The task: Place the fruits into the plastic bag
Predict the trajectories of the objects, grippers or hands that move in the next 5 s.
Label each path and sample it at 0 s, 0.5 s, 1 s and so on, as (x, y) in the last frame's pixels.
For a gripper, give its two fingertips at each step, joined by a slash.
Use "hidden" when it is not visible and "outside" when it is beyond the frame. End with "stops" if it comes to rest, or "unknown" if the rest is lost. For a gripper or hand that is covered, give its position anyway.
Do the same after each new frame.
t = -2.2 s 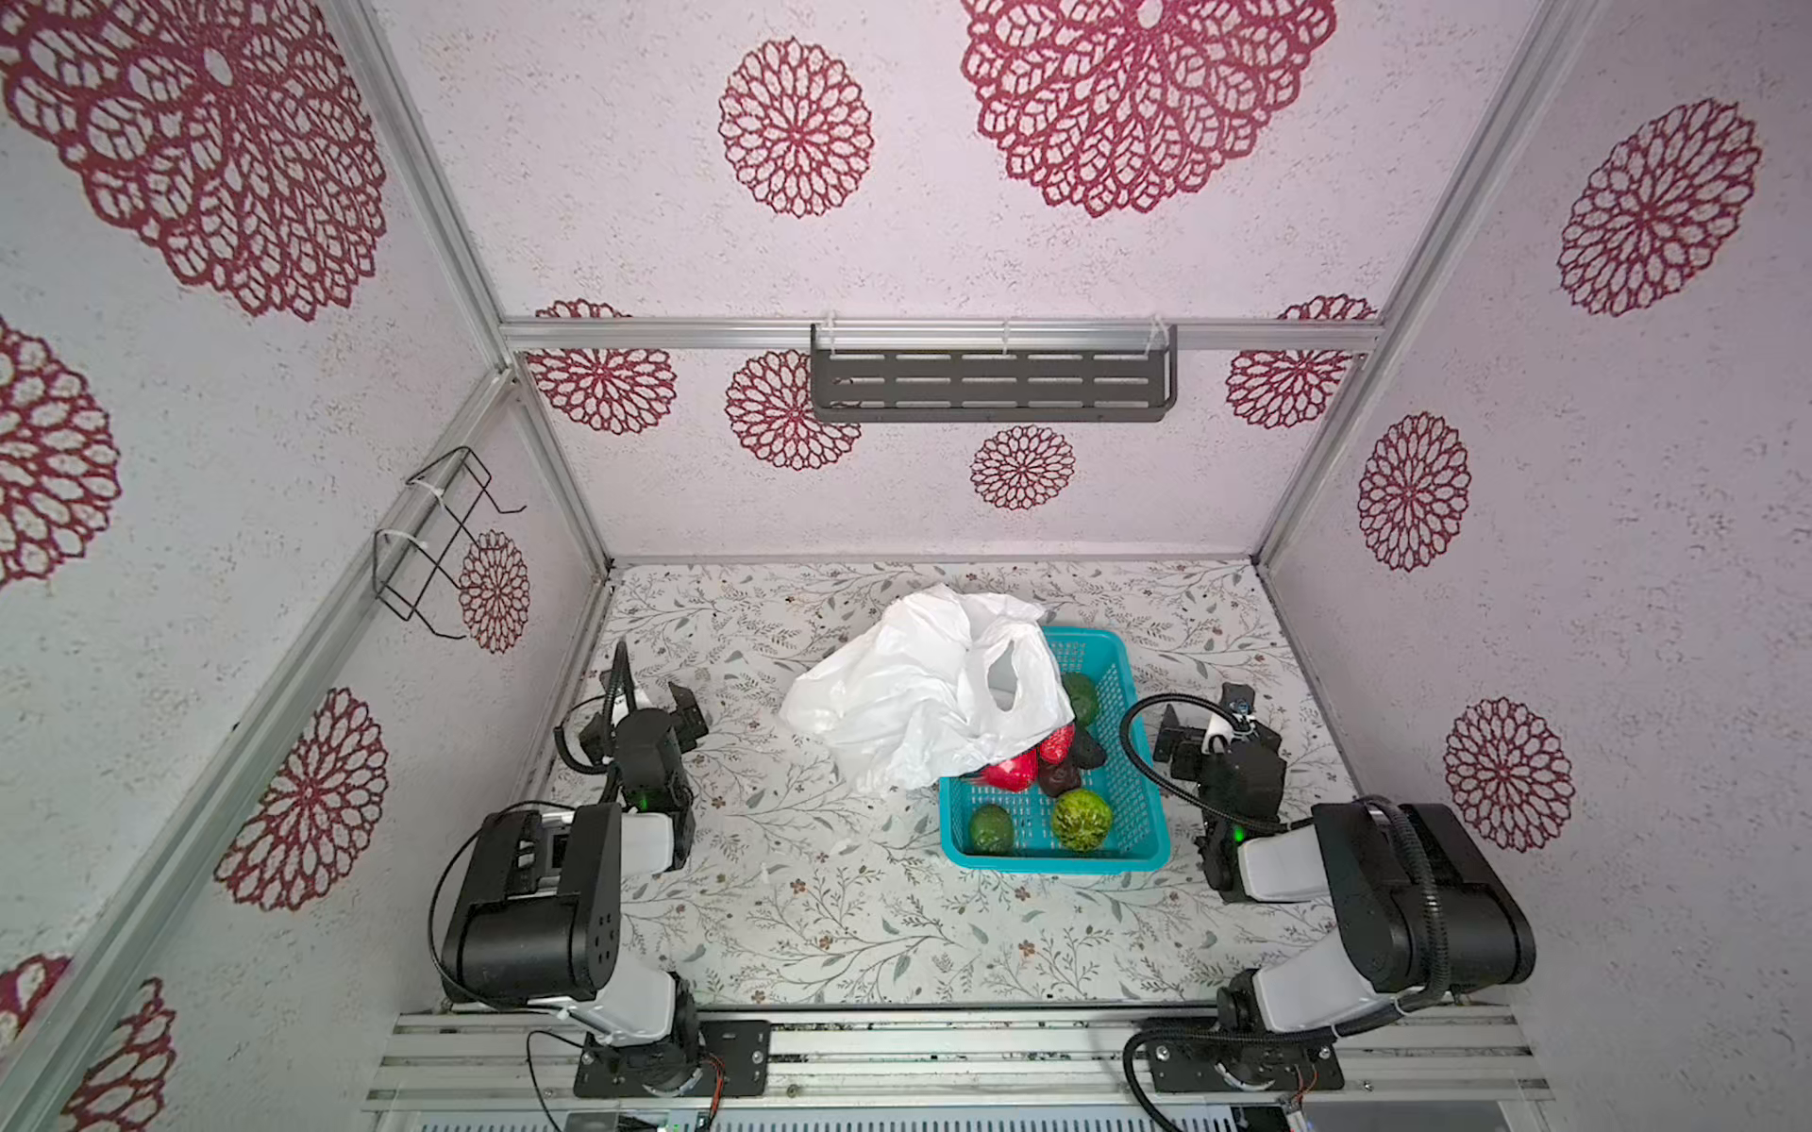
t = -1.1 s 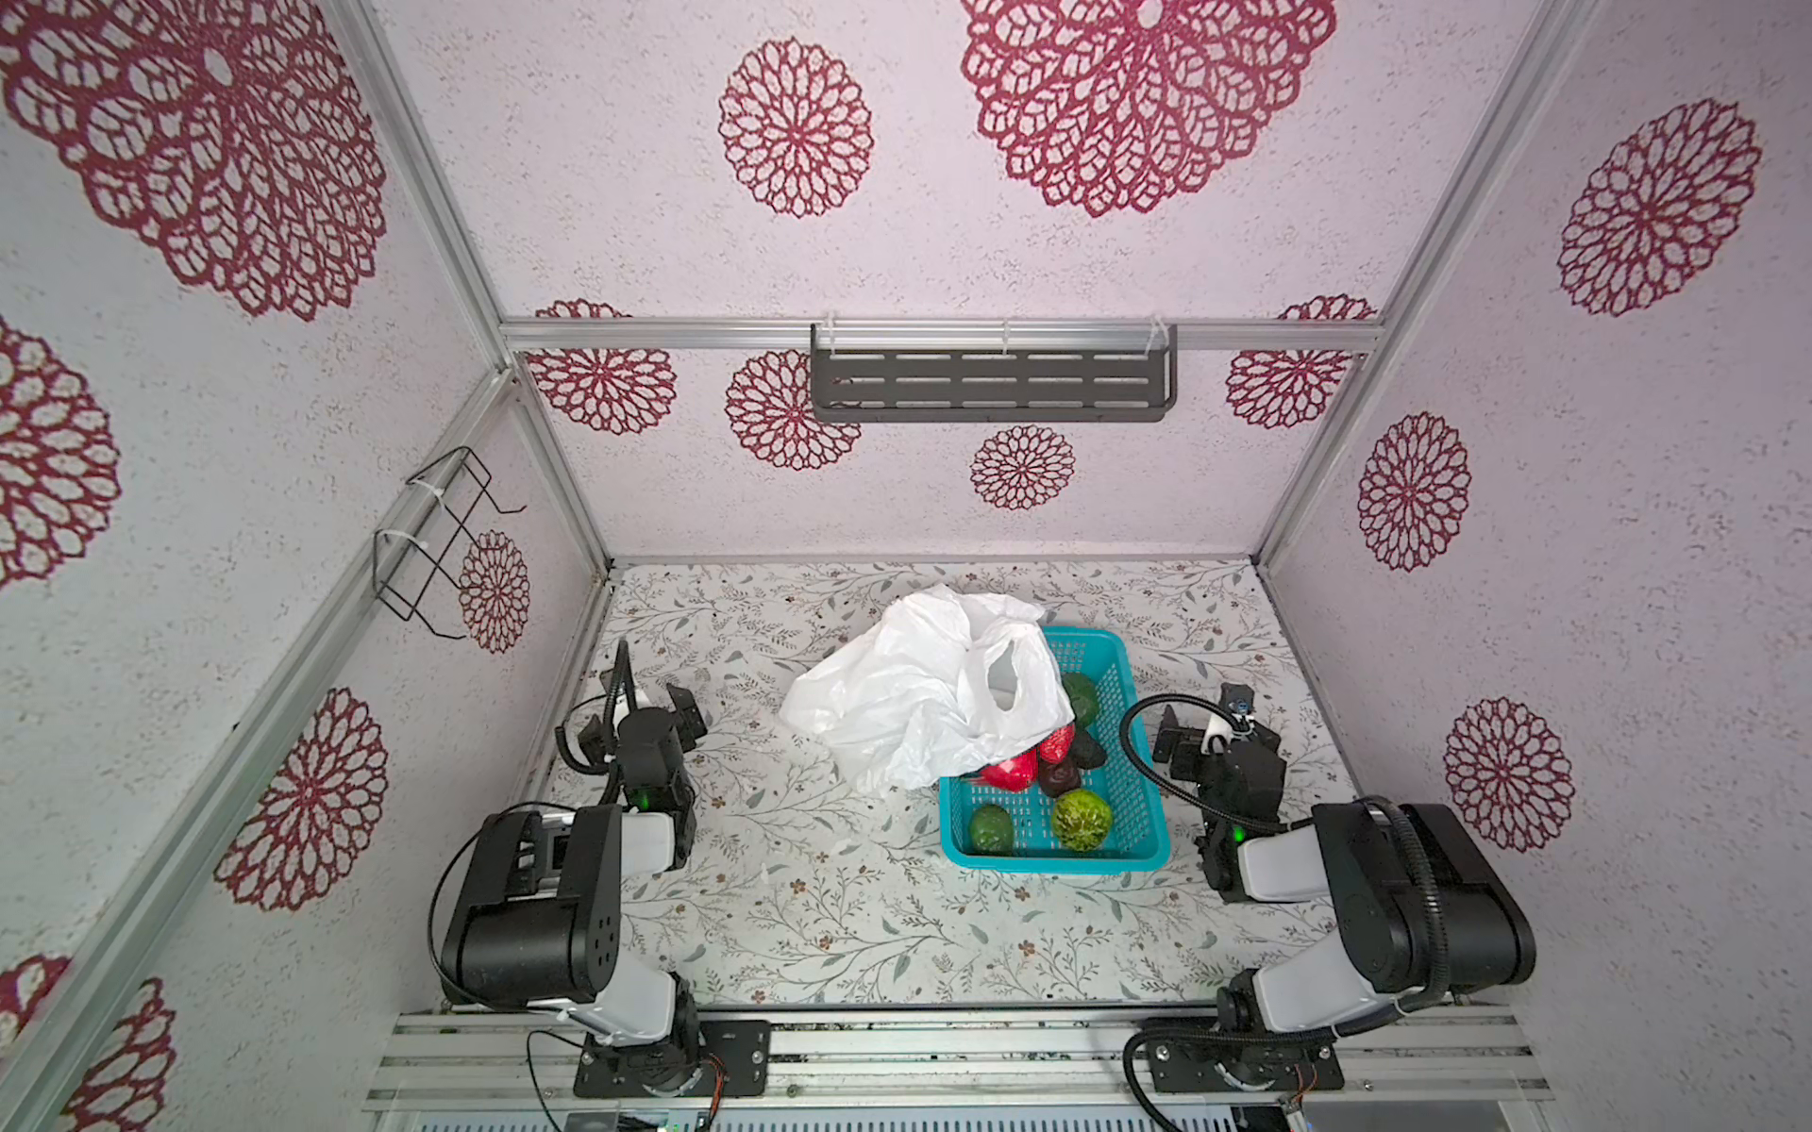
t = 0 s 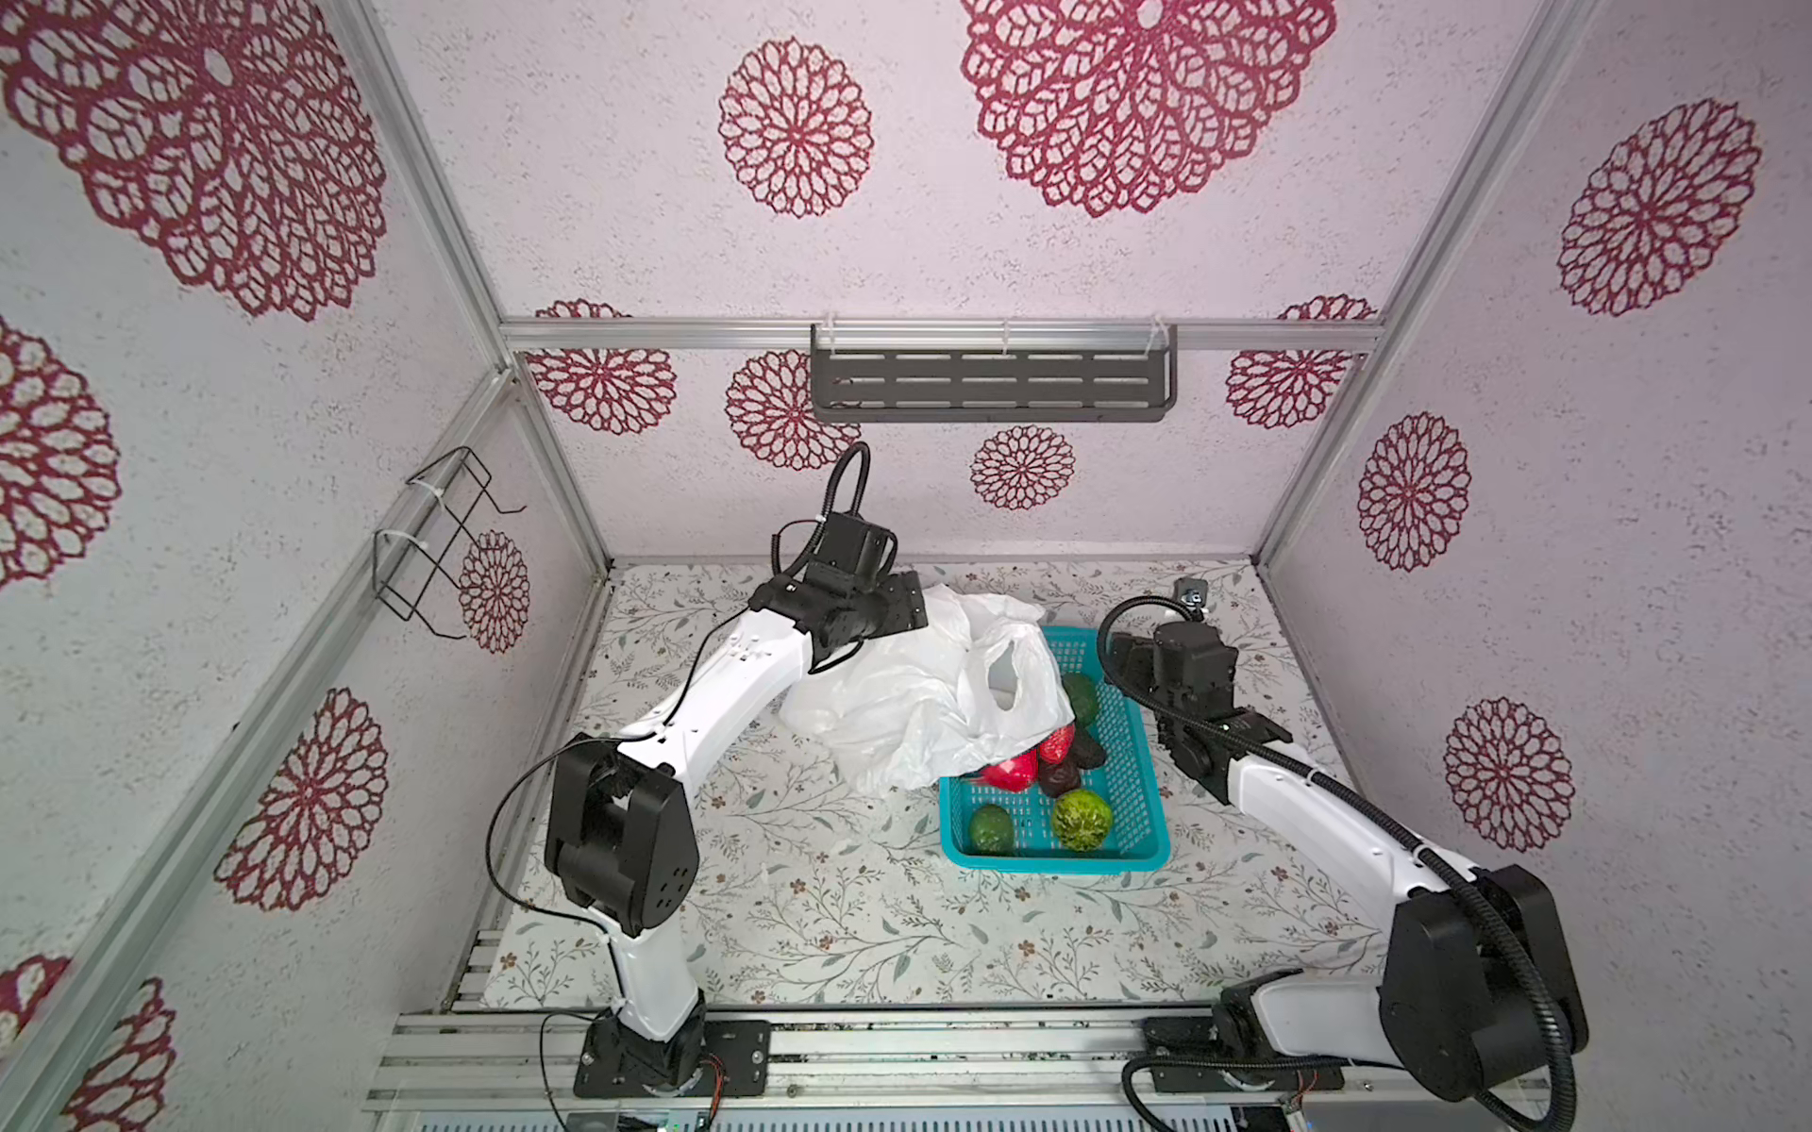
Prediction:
white plastic bag: (926, 688) (926, 688) (923, 693) (921, 689) (921, 687) (914, 693) (906, 695) (903, 705) stops
small red fruit: (1056, 744) (1056, 744) hidden hidden hidden hidden (1056, 744) (1056, 744) (1059, 738) (997, 711) (900, 679)
robot's left gripper: (866, 616)/(921, 601) (901, 627)/(903, 627) (886, 623)/(888, 623) (861, 614)/(863, 613) (867, 615)/(869, 614) (865, 630)/(867, 630) (830, 625)/(832, 624) (826, 649)/(828, 649) (829, 645)/(831, 645) (839, 644)/(841, 644) (849, 650)/(850, 650)
robot's right gripper: (1124, 637)/(1200, 647) (1120, 623)/(1198, 632) (998, 629)/(1056, 618) (965, 729)/(973, 726) (947, 810)/(980, 793) (1028, 643)/(1082, 642) (1068, 687)/(1115, 702) (1049, 713)/(1091, 727) (1045, 720)/(1068, 729) (1044, 613)/(1068, 618) (890, 677)/(910, 673)

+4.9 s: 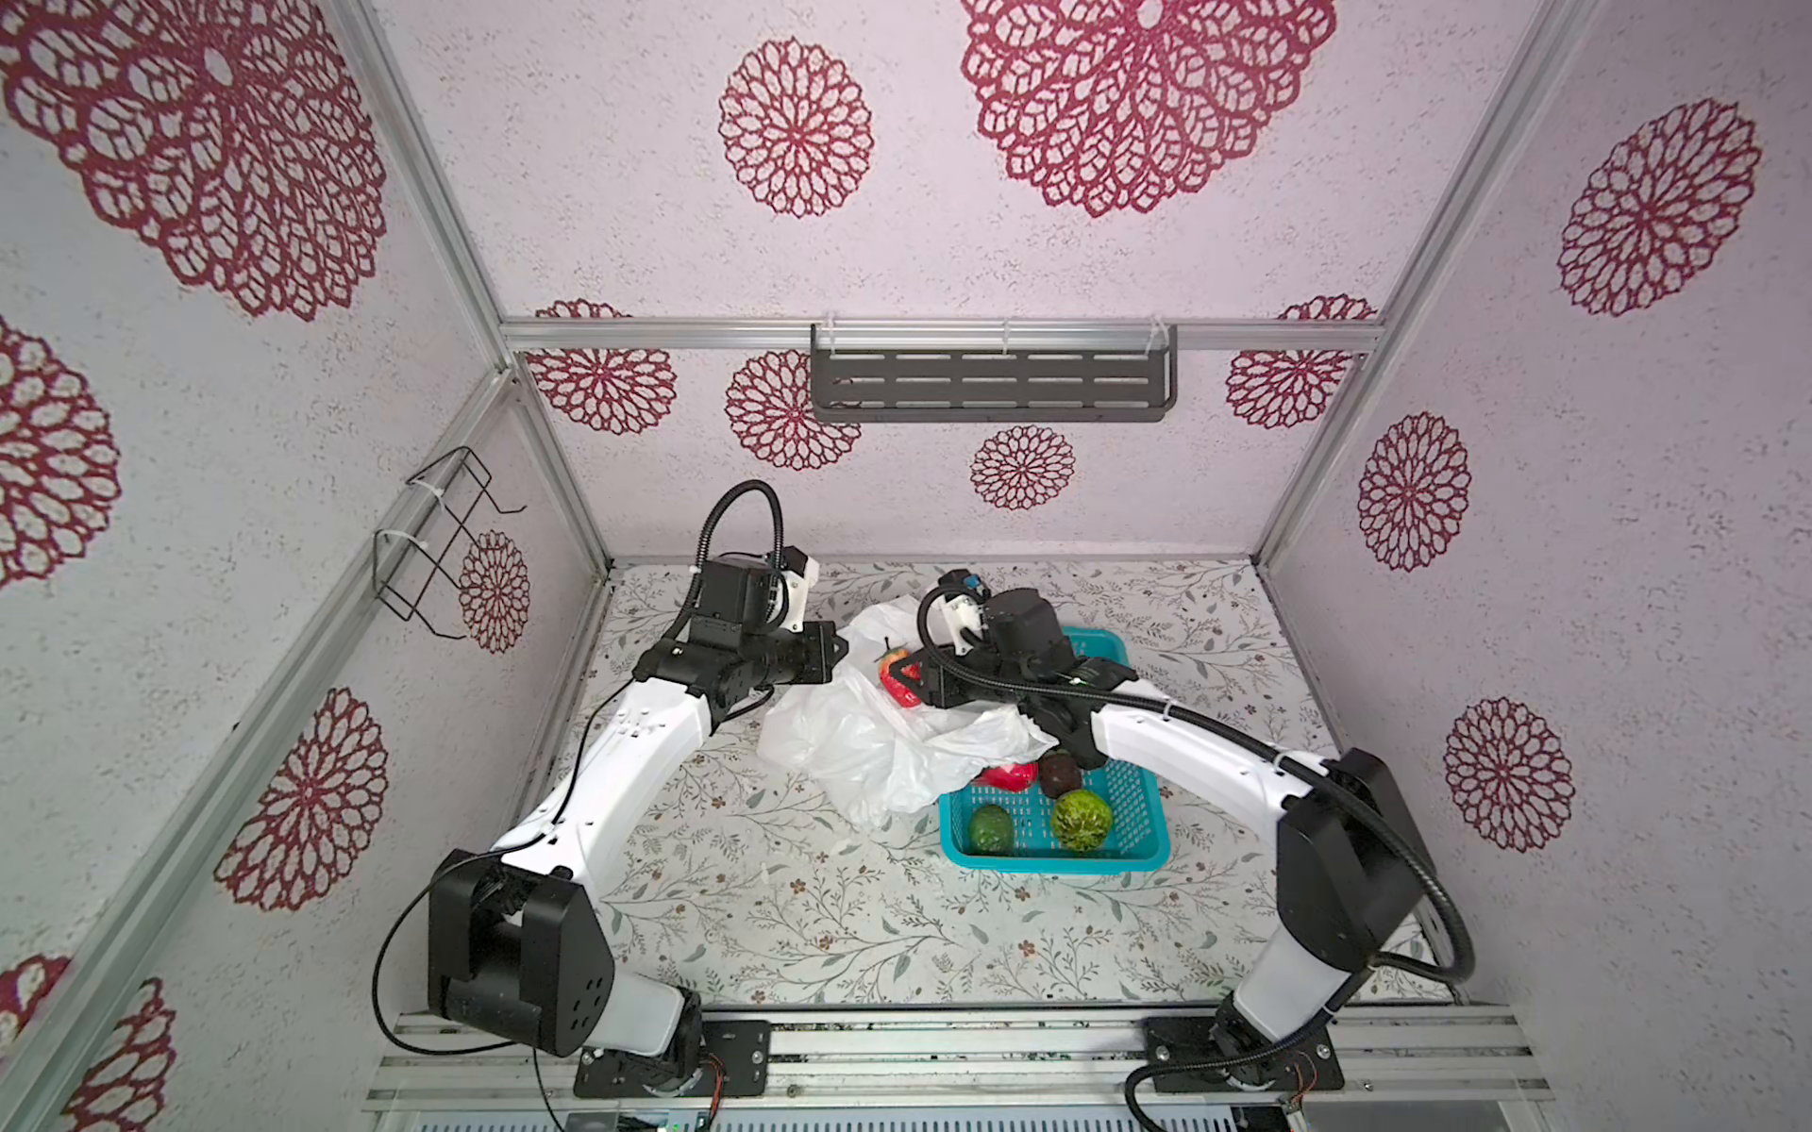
red dragon fruit with green leaves: (1008, 761) (1008, 761) (1008, 761) (1008, 761) (1003, 758) (1006, 755) (1018, 740) (1049, 666) (991, 629) (885, 689) (896, 699)
robot's right gripper: (895, 667)/(915, 663) (871, 677)/(913, 668) (1024, 611)/(1077, 618) (1067, 703)/(1116, 721) (981, 742)/(1036, 745) (974, 753)/(1036, 753) (979, 756)/(1031, 754) (1048, 693)/(1108, 704) (951, 649)/(1006, 639) (878, 733)/(924, 710) (901, 749)/(946, 721)

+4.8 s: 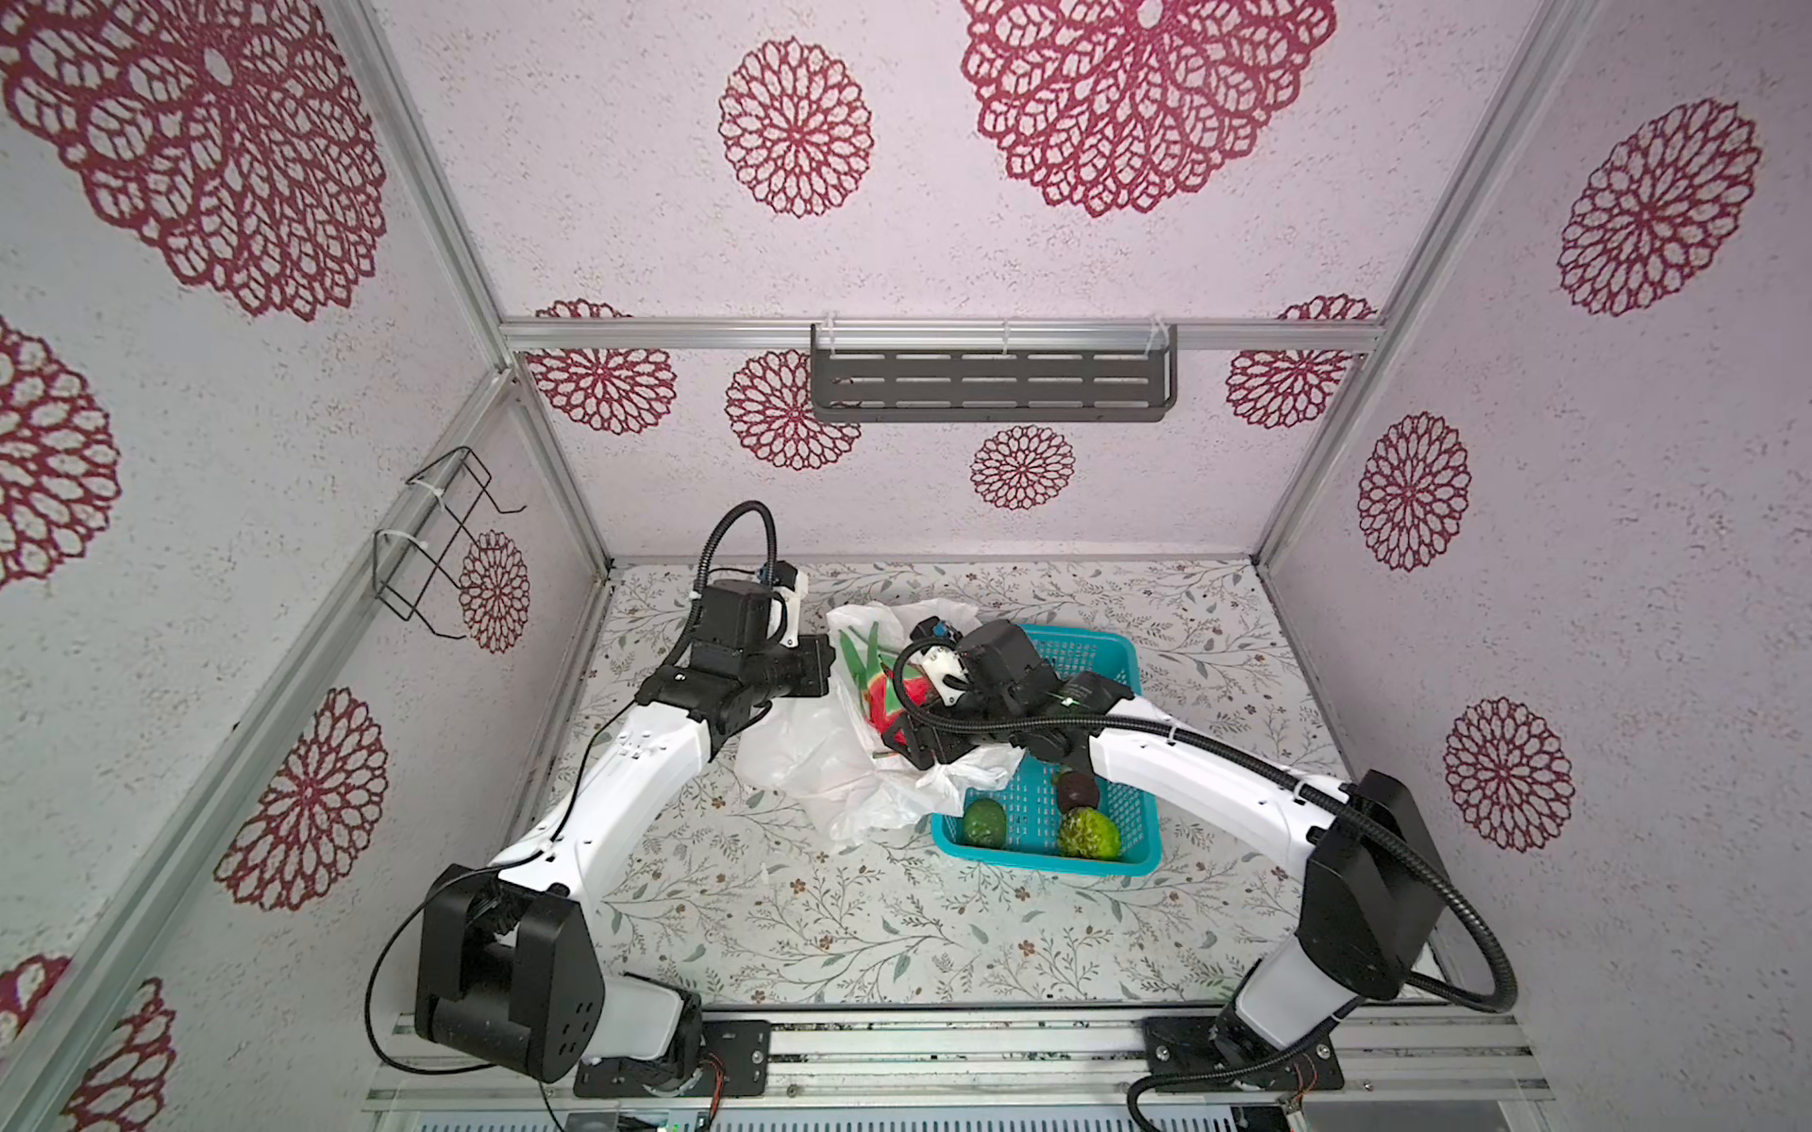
white plastic bag: (872, 724) (874, 724) (873, 716) (871, 701) (870, 700) (850, 716) (840, 736) (838, 743) (843, 752) stops
red dragon fruit with green leaves: (889, 691) (911, 715) (925, 699) (922, 663) (908, 639) (875, 673) (866, 691) (868, 695) (877, 722) stops
robot's right gripper: (886, 738)/(932, 712) (918, 775)/(961, 746) (921, 746)/(965, 724) (903, 698)/(948, 678) (892, 664)/(938, 651) (856, 708)/(901, 689) (855, 751)/(899, 728) (858, 741)/(909, 719) (858, 720)/(917, 698) (982, 658)/(1054, 657) (1047, 714)/(1114, 729)

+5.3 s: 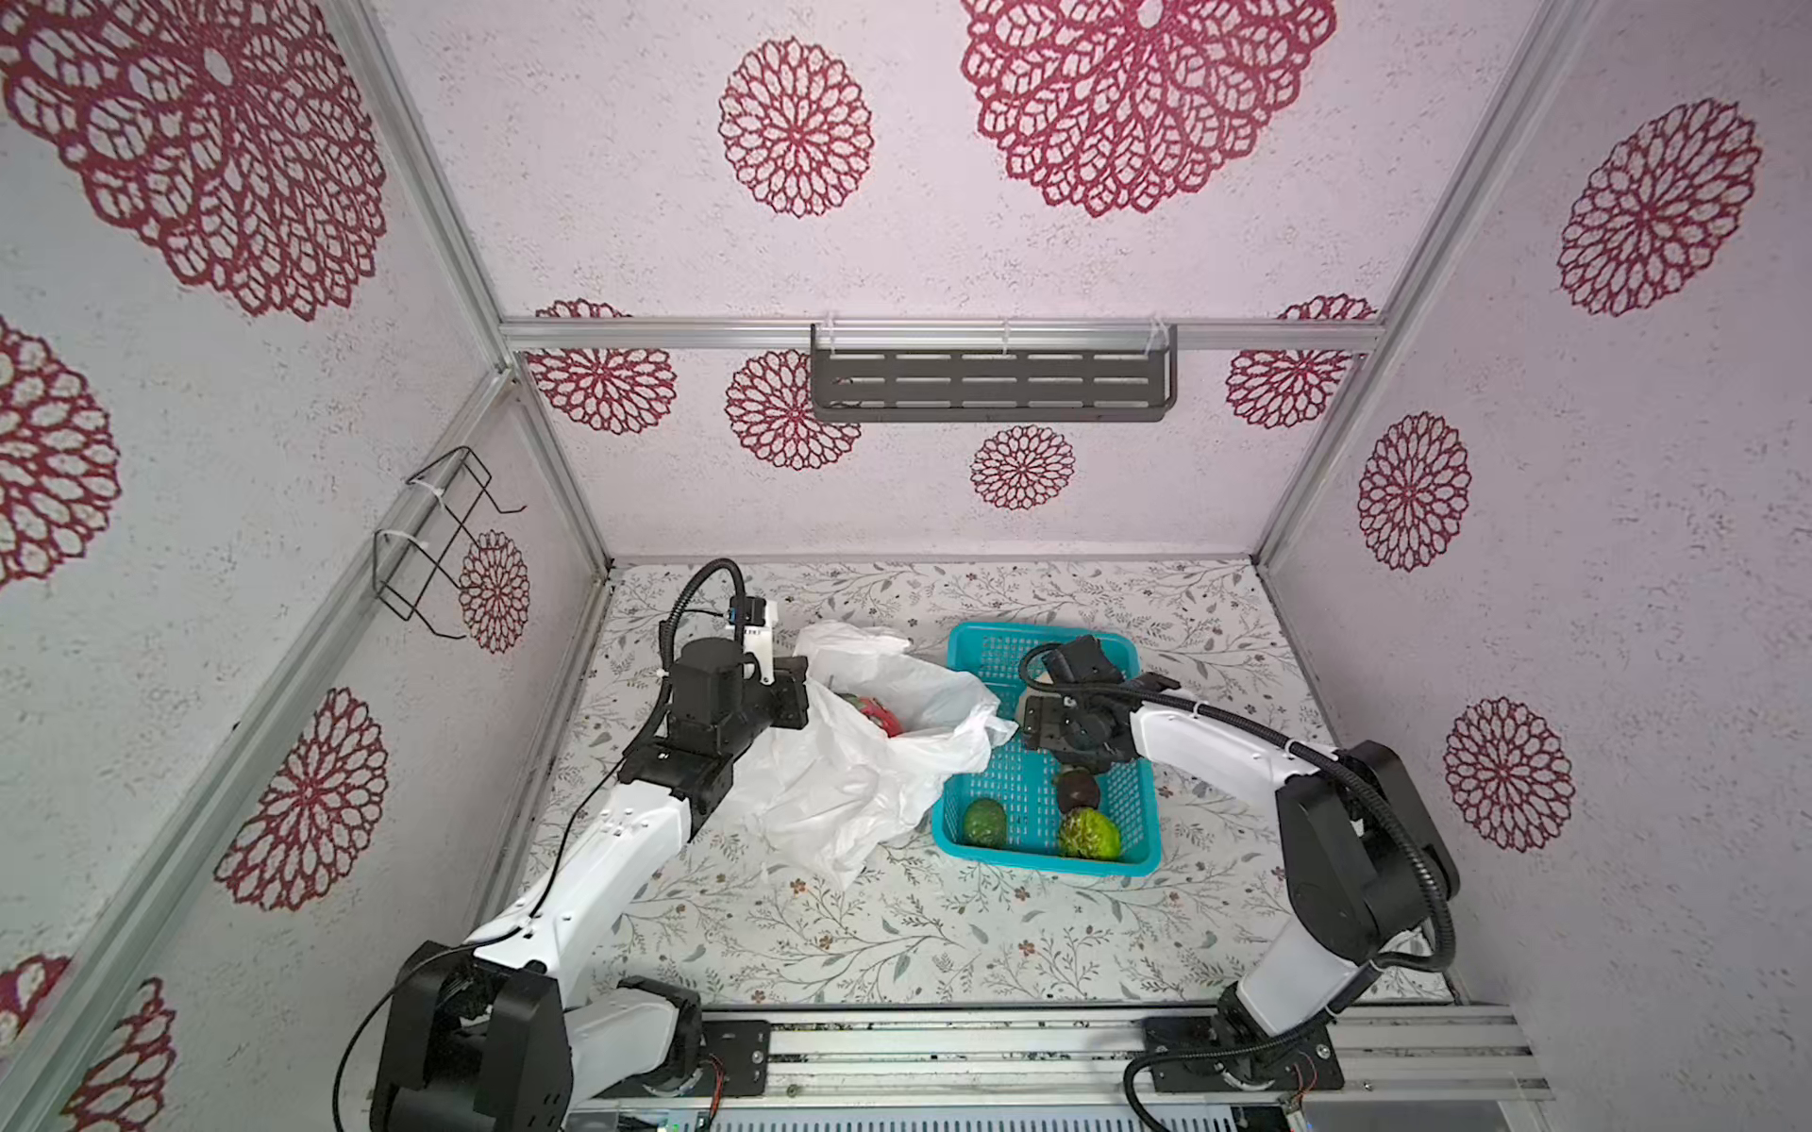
dark avocado: (1076, 747) (1064, 744) (1050, 733) (1023, 682) (870, 696) hidden hidden hidden hidden hidden hidden
dark purple round fruit: (1076, 790) (1065, 790) (1053, 790) (1053, 790) (1053, 790) (1053, 790) (1053, 790) (1053, 790) (1046, 762) (1037, 727) (948, 655)
robot's right gripper: (1033, 730)/(1097, 739) (1029, 745)/(1075, 751) (1032, 737)/(1064, 741) (1022, 654)/(1051, 658) (853, 714)/(876, 705) (856, 767)/(897, 747) (968, 645)/(1026, 646) (1040, 710)/(1098, 728) (1019, 785)/(1069, 793) (1017, 728)/(1053, 732) (910, 639)/(941, 633)

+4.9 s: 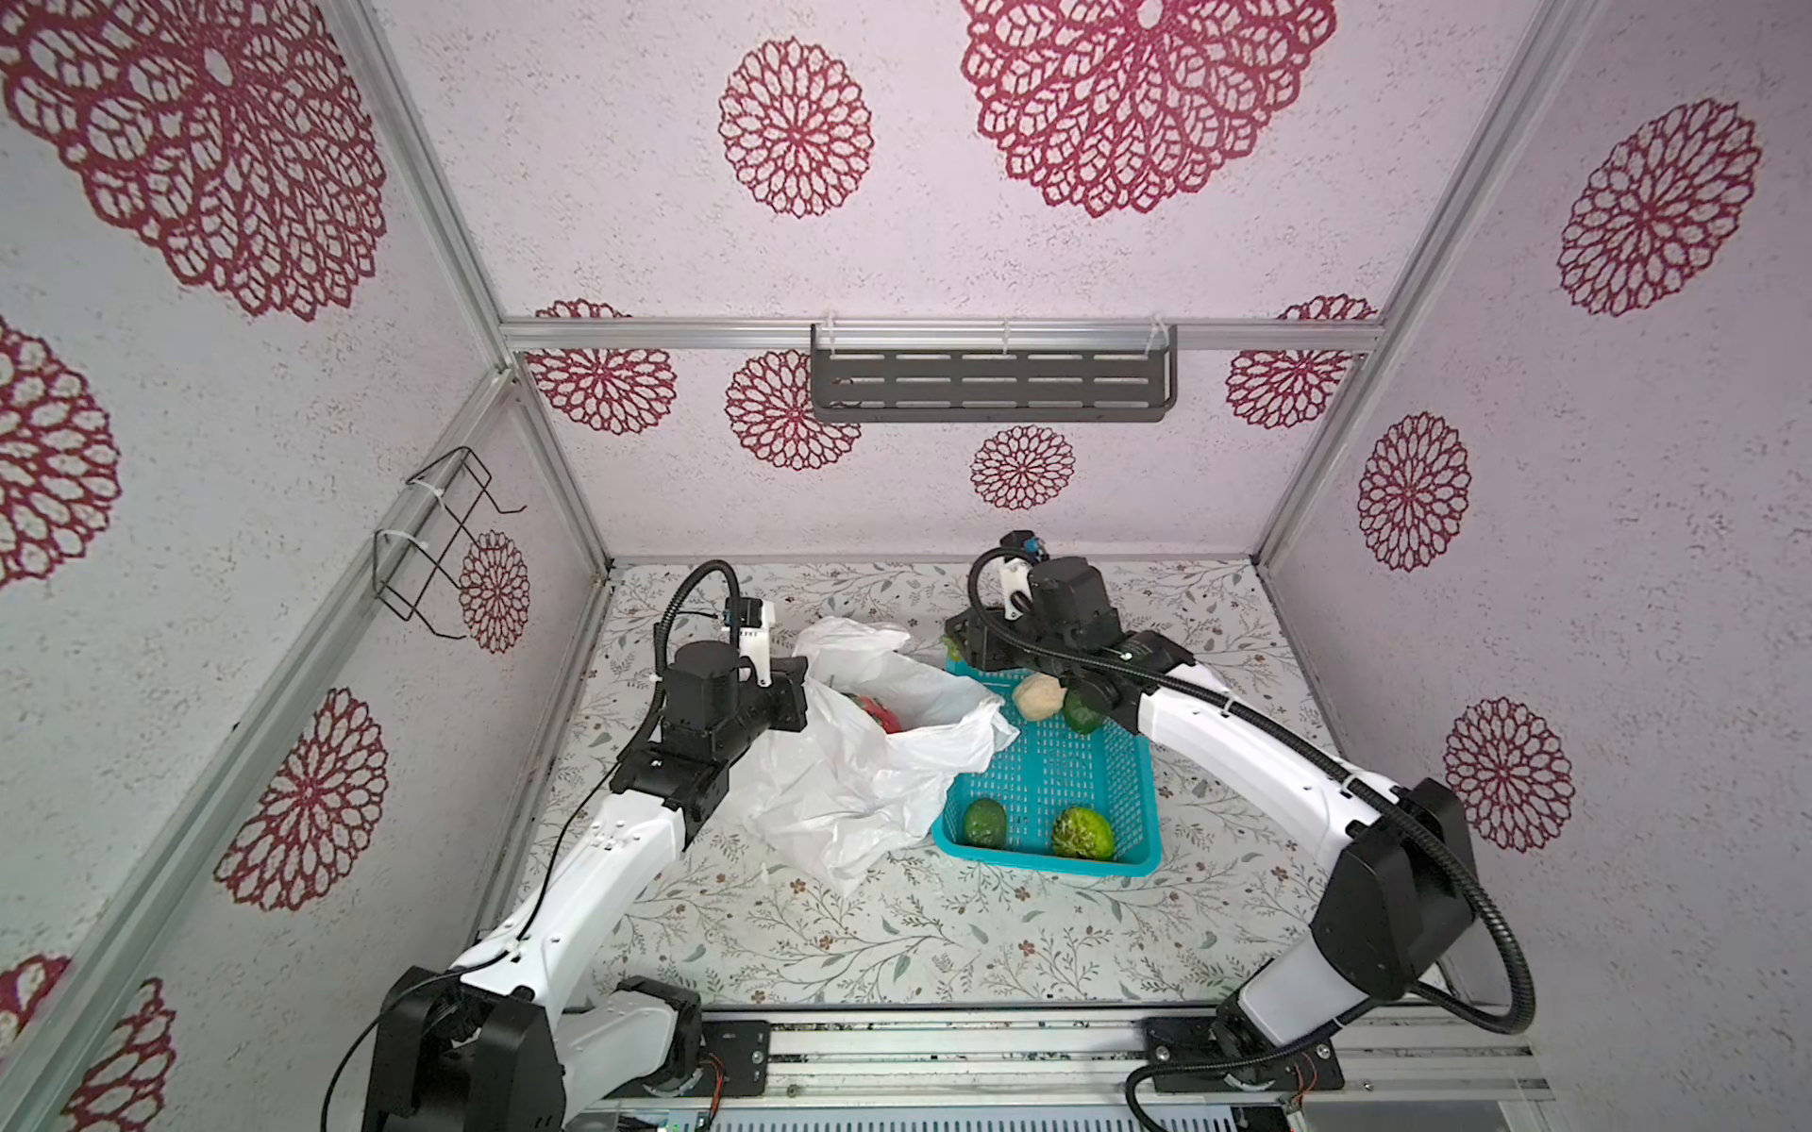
dark purple round fruit: (965, 640) (880, 719) hidden hidden hidden hidden hidden hidden hidden hidden hidden
bumpy yellow-green fruit: (1082, 832) (1082, 832) (1082, 832) (1082, 832) (1082, 832) (1078, 832) (1071, 831) (1048, 797) (963, 639) (880, 731) hidden
robot's left gripper: (805, 663)/(807, 664) (811, 669)/(814, 669) (793, 669)/(795, 669) (787, 669)/(790, 669) (788, 668)/(790, 668) (785, 669)/(787, 669) (789, 675)/(791, 675) (791, 672)/(793, 672) (791, 675)/(794, 675) (792, 683)/(794, 683) (773, 683)/(775, 684)
robot's right gripper: (947, 627)/(980, 625) (840, 740)/(868, 728) (859, 713)/(904, 696) (988, 630)/(1048, 635) (1053, 751)/(1117, 765) (1035, 806)/(1101, 813) (1035, 819)/(1101, 824) (1036, 811)/(1085, 815) (949, 634)/(994, 630) (834, 763)/(875, 741) (904, 670)/(954, 659)

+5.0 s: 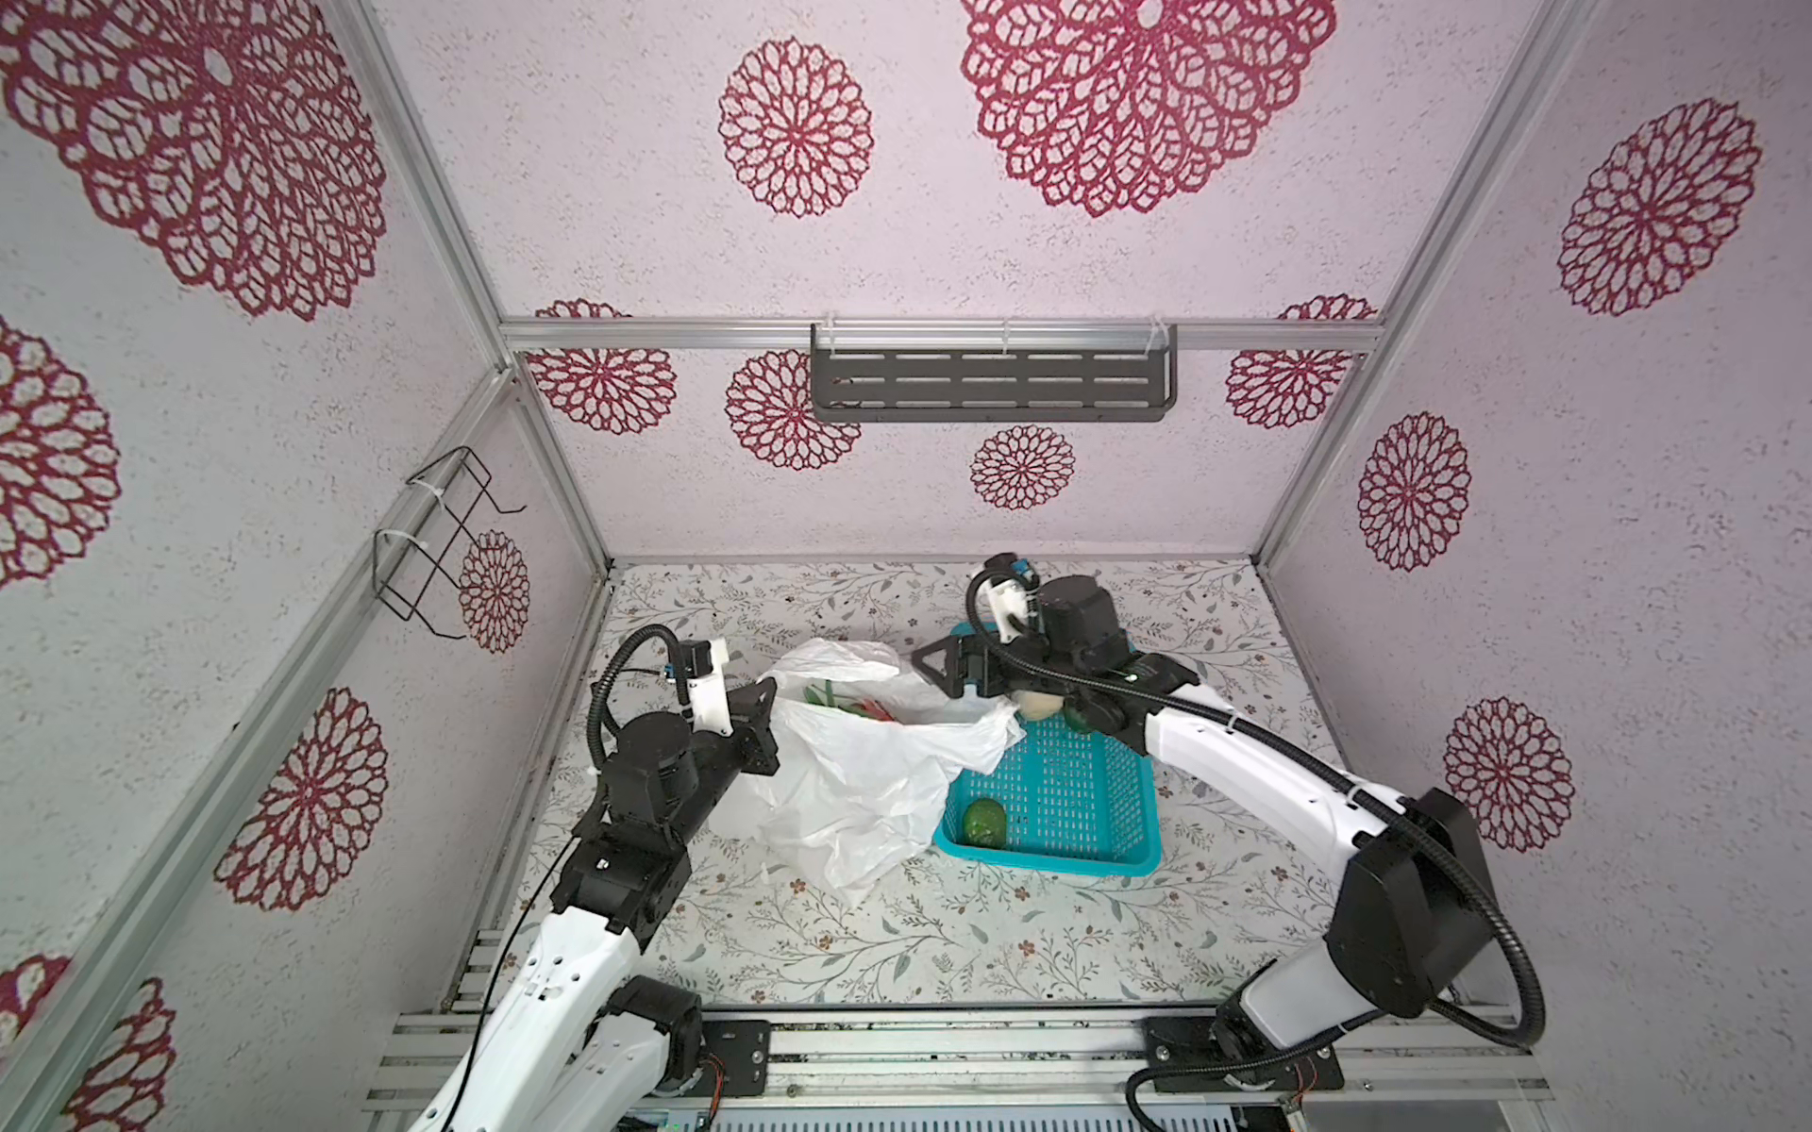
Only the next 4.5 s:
beige oval fruit: (1042, 693) (1042, 693) (1041, 694) (1036, 696) (1027, 688) (958, 652) (861, 722) hidden hidden hidden
robot's right gripper: (913, 658)/(964, 648) (1036, 618)/(1091, 648) (1018, 650)/(1071, 674) (1005, 676)/(1057, 696) (1010, 686)/(1041, 696) (940, 617)/(965, 616) (844, 760)/(874, 738) (946, 645)/(1001, 641) (1039, 660)/(1103, 673) (1039, 690)/(1099, 694)

